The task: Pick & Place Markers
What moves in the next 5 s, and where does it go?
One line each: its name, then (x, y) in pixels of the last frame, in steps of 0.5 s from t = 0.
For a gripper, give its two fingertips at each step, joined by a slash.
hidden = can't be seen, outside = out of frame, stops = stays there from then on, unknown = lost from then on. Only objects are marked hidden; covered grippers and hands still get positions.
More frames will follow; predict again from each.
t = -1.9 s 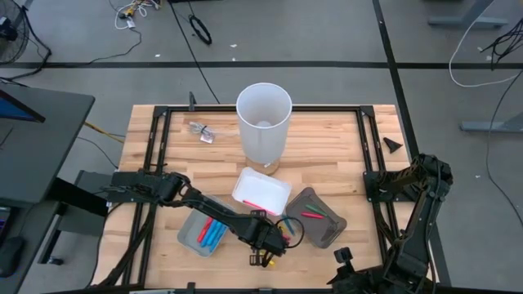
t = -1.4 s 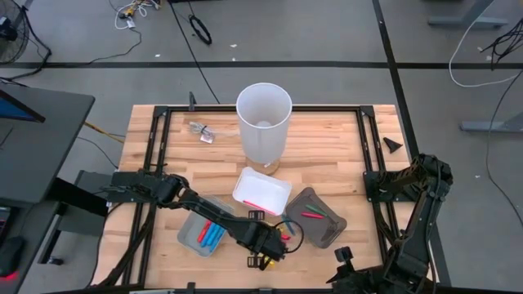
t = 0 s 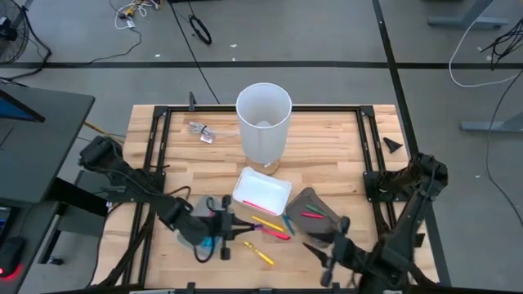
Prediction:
purple marker: (257, 227) (253, 231) (248, 235) (249, 232) (253, 224) (255, 220) (254, 219) (254, 219) (267, 214) hidden hidden
robot's left gripper: (254, 228)/(254, 229) (247, 232)/(247, 233) (246, 236)/(246, 237) (248, 232)/(248, 233) (253, 225)/(253, 226) (255, 220)/(255, 221) (255, 219)/(255, 221) (255, 222)/(254, 227) (250, 231)/(248, 239) stops
robot's right gripper: (302, 242)/(306, 233) (283, 227)/(287, 219) (267, 231)/(270, 220) (255, 233)/(257, 219) (253, 231)/(254, 217) (252, 228)/(253, 218) (250, 220)/(251, 218) (251, 221)/(251, 220) (265, 218)/(265, 216) (287, 212)/(287, 211) (309, 210)/(310, 209)

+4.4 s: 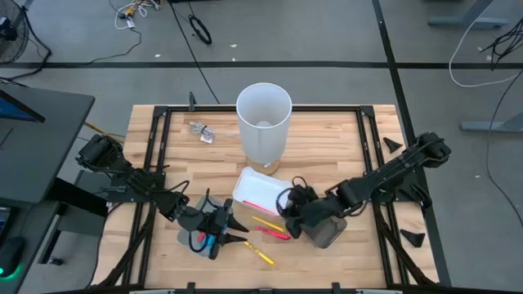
robot's left gripper: (249, 232)/(247, 240) (249, 232)/(247, 240) (248, 232)/(247, 240) (248, 232)/(247, 240) (249, 232)/(247, 239) (249, 232)/(247, 239) (248, 232)/(247, 239) (248, 232)/(247, 239) (248, 225)/(247, 232) (241, 227)/(240, 234) (239, 229)/(237, 236)
robot's right gripper: (281, 213)/(282, 213) (305, 210)/(305, 209) (317, 210)/(318, 209) (310, 218)/(311, 217) (313, 218)/(314, 217) (308, 219)/(311, 216) (306, 220)/(311, 213) (306, 220)/(311, 214) (301, 206)/(305, 200) (300, 214)/(304, 206) (296, 227)/(298, 219)

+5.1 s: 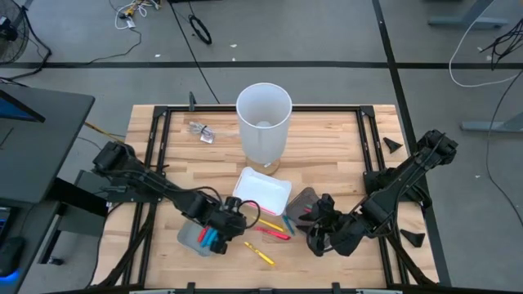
yellow marker: (259, 253) (259, 253) (259, 253) hidden hidden hidden (260, 238) (257, 235) (254, 231) (250, 227) (248, 222)
robot's left gripper: (240, 228)/(238, 235) (249, 235)/(247, 241) (252, 245)/(249, 252) (252, 241)/(249, 247) (250, 244)/(250, 245) (245, 243)/(245, 243) (244, 236)/(243, 236) (246, 226)/(246, 226) (244, 228)/(244, 229) (248, 228)/(248, 228) (245, 223)/(245, 224)
robot's right gripper: (296, 226)/(298, 218) (296, 226)/(298, 219) (303, 234)/(304, 225) (310, 247)/(310, 238) (310, 247)/(310, 238) (310, 246)/(311, 236) (309, 239)/(310, 230) (301, 231)/(303, 220) (282, 236)/(284, 219) (267, 237)/(270, 220) (253, 231)/(255, 215)

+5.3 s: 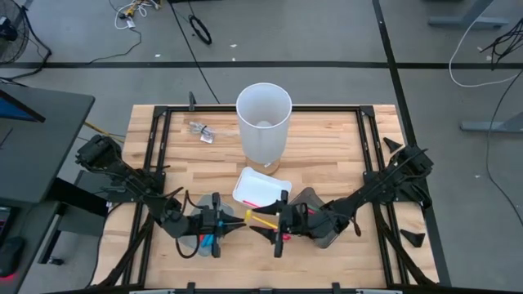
yellow marker: (247, 219) (250, 215) (252, 213) (254, 215) (263, 211) (269, 201) hidden hidden hidden hidden (261, 204)
robot's left gripper: (246, 222)/(246, 223) (249, 219)/(249, 219) (252, 217)/(252, 218) (251, 224)/(250, 229) (242, 234)/(241, 238) (241, 237)/(240, 241) (242, 237)/(241, 241) (241, 238)/(241, 242) (241, 238)/(241, 242) (245, 234)/(243, 244) (246, 219)/(245, 231)
robot's right gripper: (249, 226)/(252, 210) (247, 226)/(249, 210) (248, 219)/(248, 215) (250, 219)/(250, 218) (263, 214)/(263, 213) (273, 204)/(273, 204) (268, 199)/(269, 198) (266, 198)/(266, 197) (265, 198)/(267, 193) (267, 197)/(270, 189) (281, 225)/(283, 218)

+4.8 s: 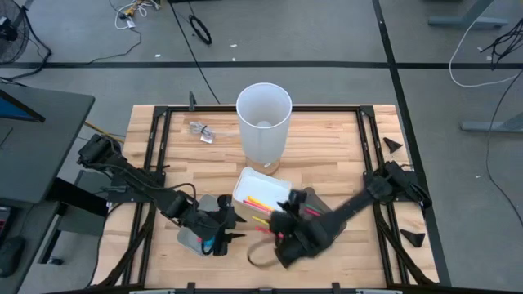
robot's left gripper: (246, 223)/(246, 236) (248, 215)/(247, 227) (257, 220)/(256, 231) (260, 227)/(259, 238) (262, 227)/(261, 237) (262, 229)/(261, 238) (261, 230)/(261, 237) (260, 234)/(260, 234) (268, 242)/(268, 243) (269, 233)/(269, 234) (260, 233)/(260, 234)
robot's right gripper: (275, 210)/(278, 202) (290, 250)/(293, 242) (297, 268)/(300, 259) (297, 277)/(299, 268) (296, 282)/(297, 273) (295, 282)/(297, 273) (295, 282)/(297, 273) (295, 282)/(297, 273) (294, 287)/(295, 278) (294, 285)/(295, 275) (278, 266)/(281, 257)

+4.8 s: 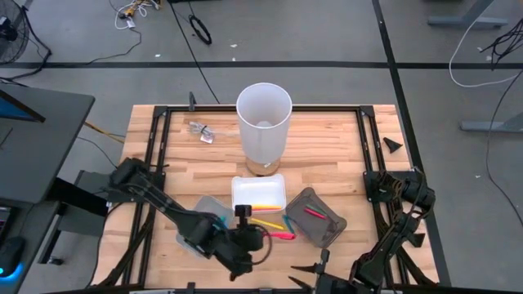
pink marker: (276, 234) (256, 228) (239, 216) (239, 216) (240, 217) (241, 220) (249, 210) (260, 196) (263, 195) (261, 199) (261, 199)
robot's left gripper: (264, 232)/(264, 233) (250, 229)/(250, 229) (237, 219)/(237, 219) (237, 218)/(237, 219) (237, 219)/(237, 219) (237, 218)/(237, 226) (236, 229)/(235, 238) stops
robot's right gripper: (287, 275)/(290, 266) (261, 249)/(266, 235) (241, 229)/(247, 215) (232, 226)/(236, 212) (233, 220)/(234, 217) (235, 223)/(235, 222) (248, 212)/(248, 210) (257, 198)/(257, 196) (260, 196)/(260, 195) stops

